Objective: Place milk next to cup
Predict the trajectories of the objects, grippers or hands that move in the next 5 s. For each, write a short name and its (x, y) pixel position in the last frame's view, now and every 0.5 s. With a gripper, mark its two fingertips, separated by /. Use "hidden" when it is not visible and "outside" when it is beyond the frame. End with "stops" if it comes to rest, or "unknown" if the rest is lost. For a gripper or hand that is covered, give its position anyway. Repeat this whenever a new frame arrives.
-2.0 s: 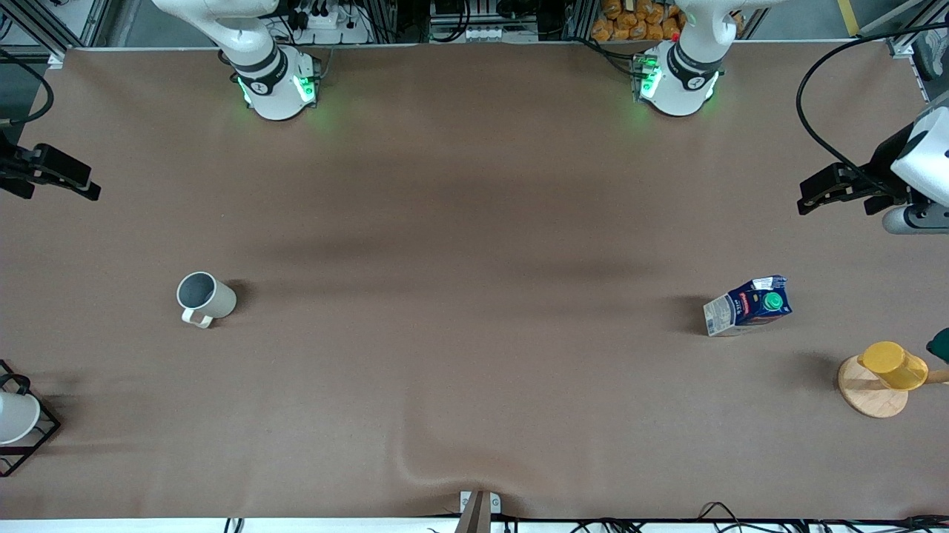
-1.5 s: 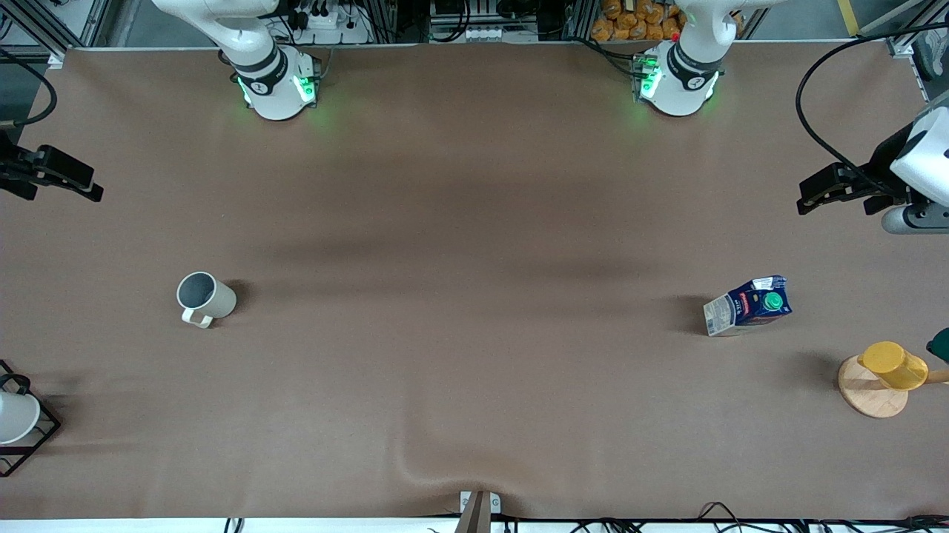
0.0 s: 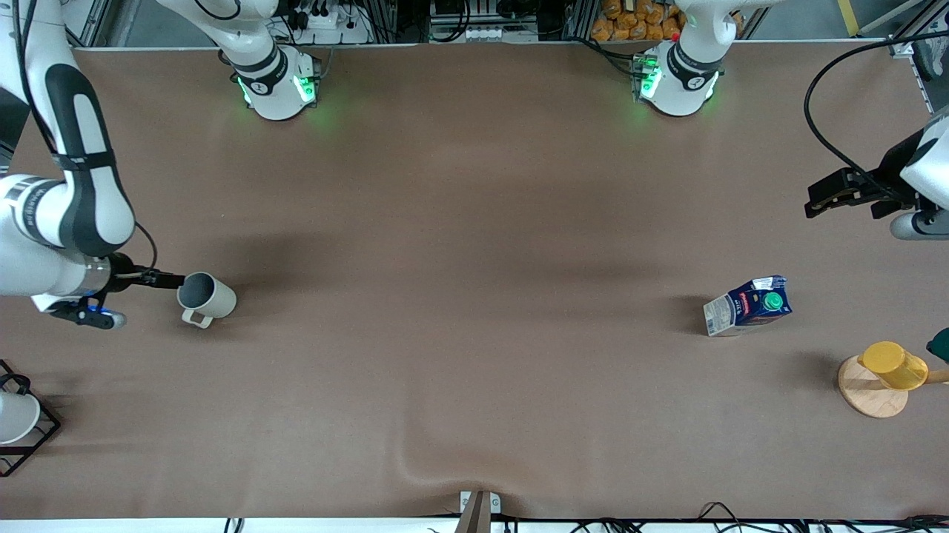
grey mug: (206, 298) (206, 293) (216, 287) (255, 307) (374, 311) (433, 315) hidden hidden hidden hidden (489, 283)
blue and white milk carton: (747, 305) (747, 305) (747, 305) (747, 305) (747, 305) (747, 305) (750, 306) (746, 305) (684, 272) (622, 238) (559, 212)
robot's left gripper: (809, 214)/(870, 213) (817, 243)/(873, 240) (787, 281)/(837, 277) (770, 290)/(814, 281) (756, 292)/(799, 283) (746, 295)/(788, 286) (758, 298)/(783, 293) (773, 301)/(792, 296) (739, 284)/(759, 277) (648, 241)/(667, 234) (545, 190)/(564, 184)
robot's right gripper: (142, 270)/(180, 280) (166, 268)/(195, 275) (190, 276)/(194, 277) (224, 306)/(228, 306) (343, 320)/(347, 318) (422, 324)/(425, 321) (462, 296)/(464, 293) (464, 296)/(470, 287) (451, 310)/(478, 279) (267, 339)/(316, 316) (103, 322)/(163, 311)

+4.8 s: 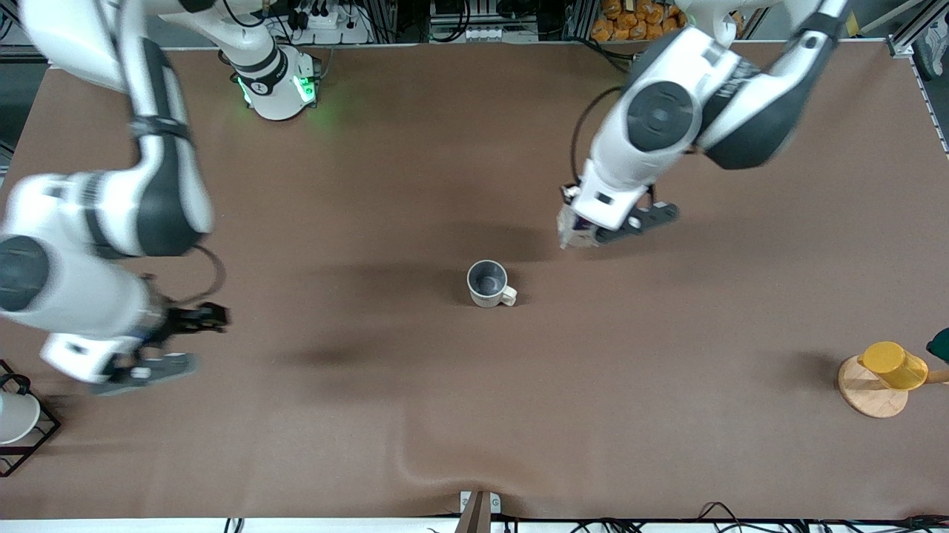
blue and white milk carton: (583, 218) (519, 203) (498, 211) (488, 224) (494, 228) (501, 234) (498, 232) stops
robot's left gripper: (581, 199)/(600, 193) (506, 179)/(524, 173) (497, 209)/(514, 203) (480, 208)/(497, 202) (484, 213)/(501, 208) (490, 222)/(509, 215) (486, 217)/(505, 211) (485, 220)/(505, 215) (474, 223)/(515, 213) (522, 229)/(568, 212) (614, 247)/(664, 228)
robot's right gripper: (158, 341)/(214, 327) (48, 280)/(113, 273) outside/(42, 202) outside/(28, 169) (12, 160)/(73, 164) (41, 176)/(104, 178) (49, 183)/(110, 185) stops

